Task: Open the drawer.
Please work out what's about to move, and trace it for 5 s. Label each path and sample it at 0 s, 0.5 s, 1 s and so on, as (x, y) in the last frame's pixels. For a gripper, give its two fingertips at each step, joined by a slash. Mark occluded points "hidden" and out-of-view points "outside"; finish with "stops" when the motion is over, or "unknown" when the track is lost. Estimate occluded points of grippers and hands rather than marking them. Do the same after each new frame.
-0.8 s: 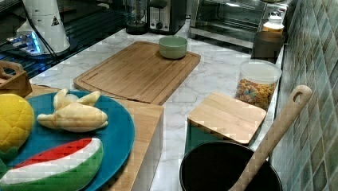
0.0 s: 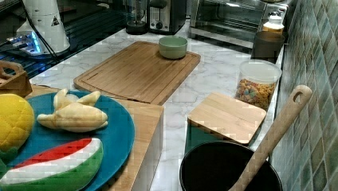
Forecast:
black robot gripper: outside outside (123, 52)/(140, 41) (119, 63)/(135, 51) (113, 82)/(127, 68) (102, 95)/(117, 82) (86, 104)/(106, 95) (85, 107)/(107, 98) (89, 103)/(113, 95) (102, 89)/(124, 82) (115, 75)/(135, 69)

